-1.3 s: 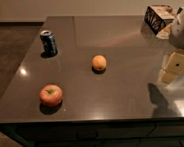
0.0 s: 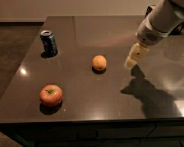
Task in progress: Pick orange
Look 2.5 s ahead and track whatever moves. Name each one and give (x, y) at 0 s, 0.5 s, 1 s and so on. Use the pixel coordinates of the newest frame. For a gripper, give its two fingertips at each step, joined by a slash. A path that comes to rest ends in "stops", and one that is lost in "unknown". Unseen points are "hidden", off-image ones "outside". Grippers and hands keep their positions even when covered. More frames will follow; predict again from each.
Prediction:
orange: (99, 63) (99, 63) (99, 63) (99, 63) (99, 63) (102, 58)
robot gripper: (126, 68)/(131, 52) (111, 71)/(116, 54) (99, 75)/(105, 57) (94, 76)/(101, 58) (94, 71)/(98, 58) (97, 65)/(101, 52)

